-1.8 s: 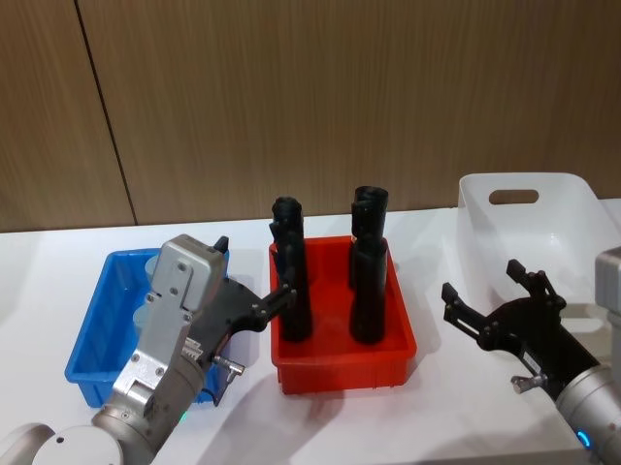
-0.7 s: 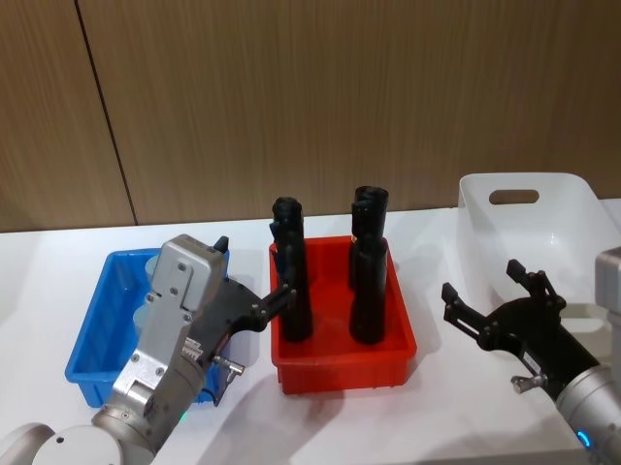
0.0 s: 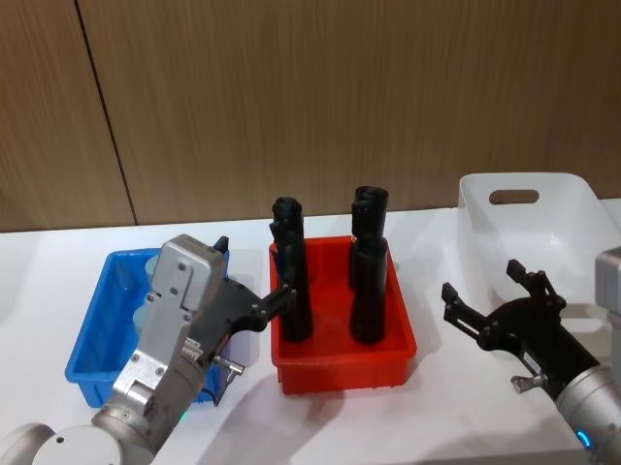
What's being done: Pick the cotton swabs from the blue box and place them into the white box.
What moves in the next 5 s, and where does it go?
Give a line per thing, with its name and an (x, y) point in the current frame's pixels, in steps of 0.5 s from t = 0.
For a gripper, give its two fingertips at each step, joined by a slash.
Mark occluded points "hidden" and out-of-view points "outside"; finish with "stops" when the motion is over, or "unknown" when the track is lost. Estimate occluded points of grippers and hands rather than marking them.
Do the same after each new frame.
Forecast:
robot's left gripper: (223, 247)/(287, 276) (223, 247)/(287, 276) (223, 247)/(286, 276) (203, 244)/(267, 270) (175, 245)/(240, 264) (151, 260)/(214, 269) (125, 280)/(185, 280) (109, 296)/(167, 290) (110, 306)/(167, 301) (121, 313)/(176, 312) (127, 319)/(181, 319)

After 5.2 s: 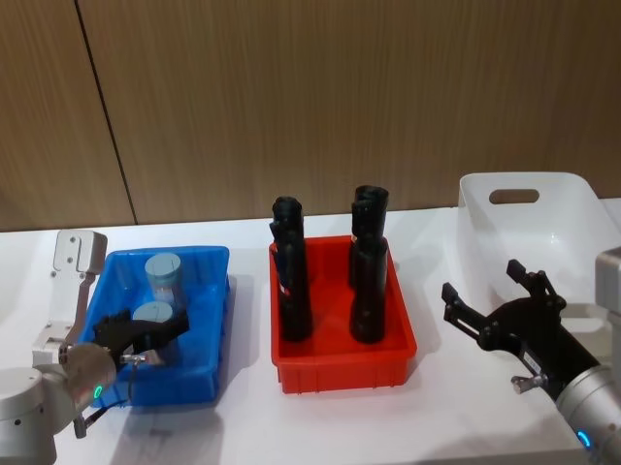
cotton swab jar with blue lid: (157, 334) (158, 334) (159, 317) (176, 279) (215, 235) (265, 214) (315, 210) (358, 211) (383, 212) (390, 209) (387, 207)
robot's left gripper: (128, 320)/(181, 321) (137, 321)/(173, 323) (135, 312)/(171, 316) (150, 261)/(188, 269) (191, 214)/(229, 226) (242, 187)/(276, 203) (293, 180)/(322, 198) (343, 183)/(366, 201) (371, 180)/(390, 199) (380, 174)/(399, 197) (376, 173)/(397, 199)

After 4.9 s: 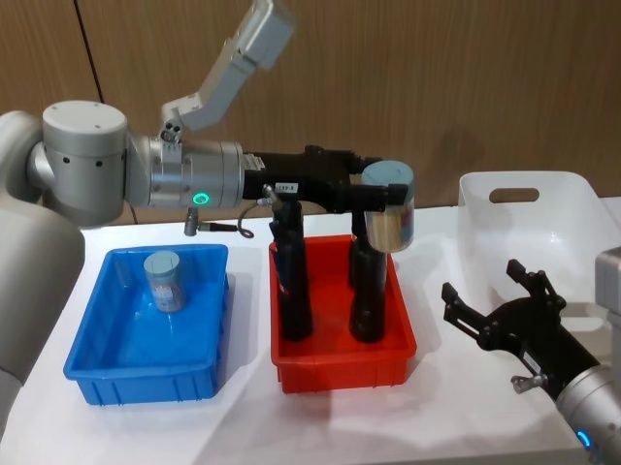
cotton swab jar with blue lid: (388, 206) (384, 210) (383, 214) (384, 218) stops
robot's left gripper: (377, 172)/(398, 197) (372, 178)/(395, 203) (371, 182)/(395, 207) (371, 185)/(396, 211) stops
robot's right gripper: (446, 286)/(509, 264) (446, 286)/(509, 264) (446, 286)/(509, 264) (446, 286)/(509, 264) (445, 286)/(508, 264) (429, 298)/(489, 270) (415, 299)/(472, 266) (404, 284)/(460, 250) (386, 280)/(441, 245) (371, 272)/(424, 237) (365, 254)/(418, 219)

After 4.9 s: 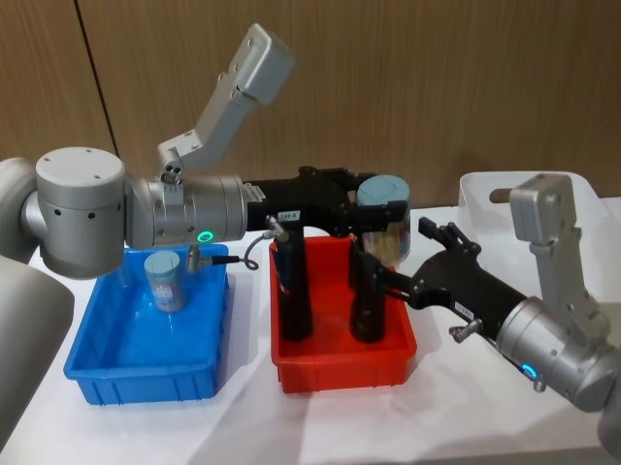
cotton swab jar with blue lid: (384, 220) (384, 220) (383, 220) (378, 222) (375, 223) (375, 226) (395, 236) (441, 240) (497, 226) (528, 223) (524, 267)
robot's right gripper: (367, 256)/(419, 222) (357, 244)/(409, 209) (352, 237)/(391, 210) (351, 236)/(383, 213) (345, 237)/(377, 214) (345, 238)/(377, 215) (361, 250)/(393, 228) (410, 256)/(442, 238) (466, 236)/(500, 222) (501, 233)/(534, 221) (517, 240)/(549, 230)

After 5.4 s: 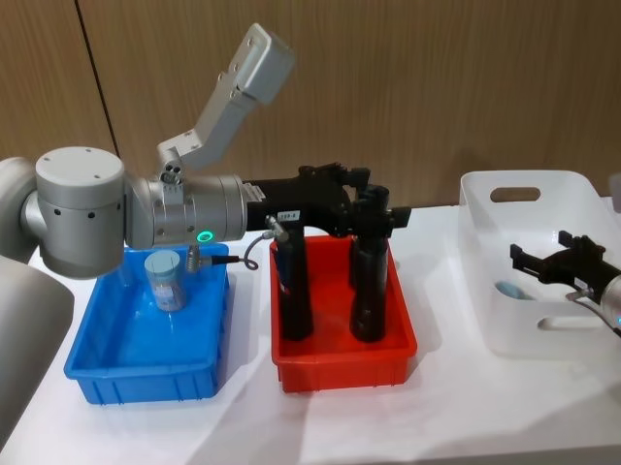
cotton swab jar with blue lid: (521, 302) (541, 317) (544, 319) (544, 319) (544, 319) (544, 319) (544, 319) hidden hidden hidden hidden
robot's left gripper: (364, 182)/(402, 220) (364, 182)/(402, 220) (364, 182)/(402, 220) (364, 182)/(402, 220) (364, 182)/(402, 220) (358, 186)/(397, 225) (332, 201)/(376, 240) (301, 215)/(351, 253) (269, 229)/(324, 264) (235, 242)/(296, 273) (223, 247)/(287, 276)
robot's right gripper: (514, 246)/(557, 234) (513, 244)/(562, 231) (517, 229)/(567, 215) (517, 227)/(569, 213) (518, 224)/(570, 210) (513, 228)/(567, 213) (491, 247)/(546, 229) (467, 267)/(525, 247) (448, 284)/(510, 262) stops

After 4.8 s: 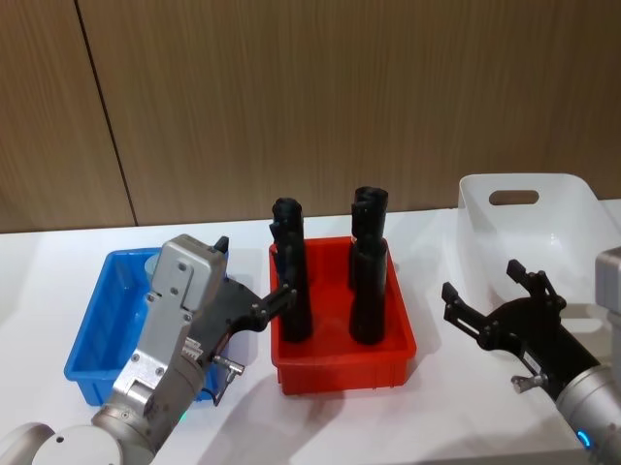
robot's right gripper: (446, 286)/(509, 263) (446, 286)/(509, 264) (446, 287)/(508, 264) (453, 298)/(510, 275) (457, 306)/(506, 283) (430, 307)/(474, 282) (402, 300)/(443, 273) (376, 292)/(415, 265) (361, 284)/(399, 257) (360, 276)/(397, 250) (358, 273)/(396, 247)

